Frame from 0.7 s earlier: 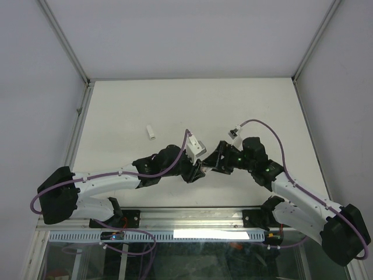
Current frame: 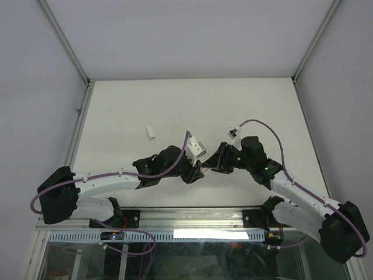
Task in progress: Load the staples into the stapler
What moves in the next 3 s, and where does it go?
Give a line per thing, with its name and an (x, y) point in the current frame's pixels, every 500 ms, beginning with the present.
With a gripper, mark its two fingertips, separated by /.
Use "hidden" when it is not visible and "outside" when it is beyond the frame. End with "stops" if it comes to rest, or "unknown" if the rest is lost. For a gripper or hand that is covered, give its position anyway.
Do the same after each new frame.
small pink stapler: (203, 170) (188, 155) hidden hidden hidden hidden (161, 142)
robot's left gripper: (201, 170)/(204, 175) (197, 167)/(200, 171) (159, 142)/(164, 141) (158, 146)/(165, 145) (161, 138)/(179, 138) (111, 124)/(126, 114) (101, 146)/(116, 135)
robot's right gripper: (202, 165)/(207, 167) (205, 159)/(217, 163) (216, 152)/(231, 157) (217, 153)/(232, 158) (215, 153)/(231, 156) (240, 121)/(256, 128) (257, 142)/(274, 149)

